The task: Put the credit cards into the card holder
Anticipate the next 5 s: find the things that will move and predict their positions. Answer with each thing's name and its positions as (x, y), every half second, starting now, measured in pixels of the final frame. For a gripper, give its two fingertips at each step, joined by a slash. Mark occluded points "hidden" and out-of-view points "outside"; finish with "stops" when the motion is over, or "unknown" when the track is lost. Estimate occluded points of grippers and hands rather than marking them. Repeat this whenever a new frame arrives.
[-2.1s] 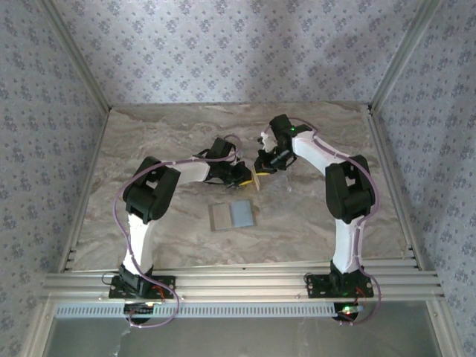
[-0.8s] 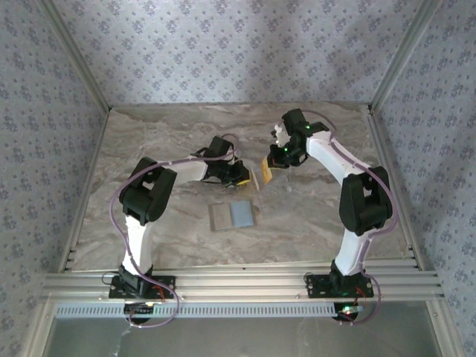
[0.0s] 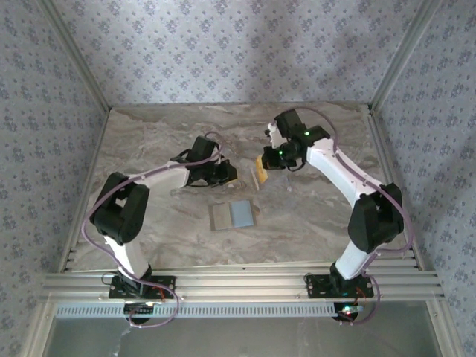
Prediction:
orange credit card: (261, 169) (249, 186) (237, 203) (234, 210) (233, 211) (233, 212) (234, 211) (242, 208) (242, 207) (239, 208) (237, 211)
robot's left gripper: (236, 178)/(237, 177) (221, 196)/(223, 195) (216, 205)/(217, 205) (215, 205)/(217, 205) (216, 203)/(217, 203) (216, 205)/(217, 205) (215, 205)/(217, 204) (214, 213)/(220, 212) (212, 217)/(217, 217) (213, 214)/(216, 214) (213, 213)/(217, 213)
robot's right gripper: (264, 166)/(265, 166) (246, 195)/(246, 195) (235, 203)/(236, 203) (235, 206)/(236, 206) (234, 207)/(235, 207) (231, 208)/(235, 208) (234, 210)/(234, 210) (241, 208)/(242, 207) (244, 207)/(244, 207) (240, 209)/(240, 209) (240, 211)/(241, 211)

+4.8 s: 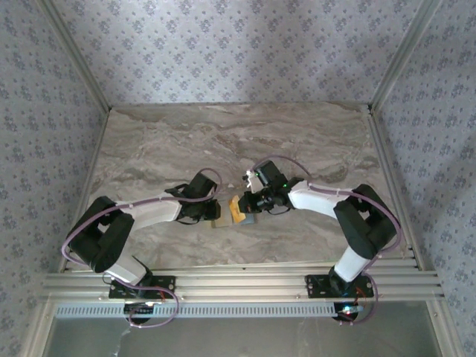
orange credit card: (237, 210) (237, 212) (237, 213) (235, 212) (234, 210) (232, 210) (227, 211) stops
robot's right gripper: (239, 209)/(239, 209) (240, 214)/(240, 214) (239, 212)/(239, 213) (237, 213)/(237, 213) (236, 210)/(236, 210) (234, 210)/(234, 210) (228, 211)/(229, 212) (226, 211)/(232, 212) (233, 212)/(240, 212) (232, 212)/(237, 212) (230, 214)/(233, 214)

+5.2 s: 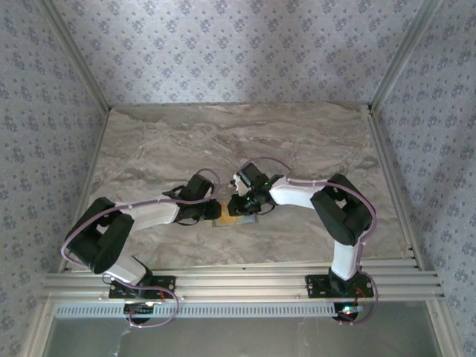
robot's right gripper: (230, 214)/(233, 214) (233, 211)/(236, 211) (232, 213)/(235, 212) (225, 213)/(229, 213) (235, 204)/(241, 202) (241, 201)/(247, 199) (242, 204)/(247, 202) (243, 202)/(244, 202) (234, 207)/(236, 206) (232, 217)/(240, 215) (228, 220)/(239, 218)

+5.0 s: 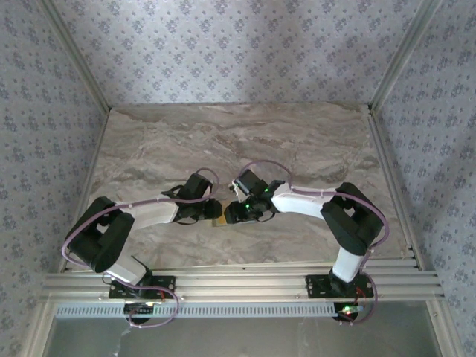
orange credit card: (222, 213) (222, 213) (216, 216) (213, 218) hidden hidden hidden hidden hidden hidden hidden
beige and blue card holder: (235, 212) (234, 212) (227, 214) (224, 214) (227, 213) (231, 213) stops
robot's left gripper: (214, 213)/(219, 213) (214, 213)/(219, 212) (206, 216)/(211, 214) (199, 217)/(205, 213) (193, 217)/(203, 212) (205, 200)/(213, 197) (231, 177)/(232, 176) (245, 173)/(246, 173) (250, 176)/(251, 175) (253, 177)/(254, 176) (254, 178)/(255, 178)
robot's right gripper: (228, 220)/(238, 218) (221, 217)/(232, 215) (217, 215)/(228, 214) (220, 212)/(230, 211) (226, 212)/(237, 211) (236, 182)/(247, 181) (249, 175)/(259, 175) (249, 177)/(259, 177) (248, 179)/(257, 180) (250, 178)/(258, 179) (252, 175)/(257, 176)

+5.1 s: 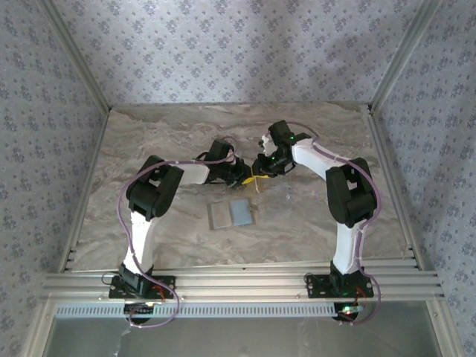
orange credit card: (257, 181) (261, 177) (266, 173) (273, 170) (271, 175) (248, 188) (238, 200) (237, 206) (236, 210) stops
robot's left gripper: (254, 178)/(255, 178) (254, 178)/(255, 177) (253, 179)/(254, 178) (244, 174)/(247, 173) (212, 188)/(221, 185) (190, 207)/(204, 203) (201, 212)/(215, 210) stops
robot's right gripper: (253, 175)/(257, 176) (259, 172)/(261, 172) (269, 169)/(269, 169) (276, 166)/(277, 166) (275, 174)/(276, 174) (248, 188)/(248, 188) (240, 199)/(241, 199) (240, 203)/(240, 203) (240, 208)/(240, 208) stops

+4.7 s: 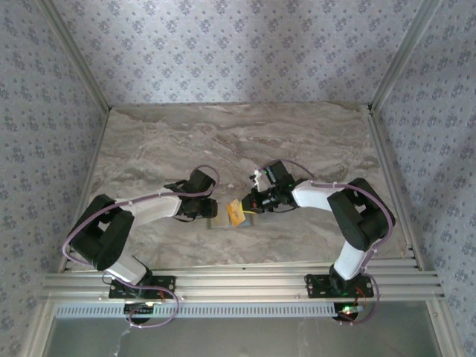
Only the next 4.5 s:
orange credit card: (236, 212) (233, 211) (233, 210) (234, 212) (236, 215) (235, 217) (233, 216) (228, 215) (224, 214) (221, 214)
robot's right gripper: (240, 209)/(241, 210) (238, 208)/(238, 208) (237, 207)/(237, 207) (239, 210)/(239, 210) (240, 212)/(241, 213) (240, 215)/(241, 215) (238, 213)/(239, 213) (235, 210)/(235, 210) (232, 210)/(232, 211) (228, 214)/(229, 214)

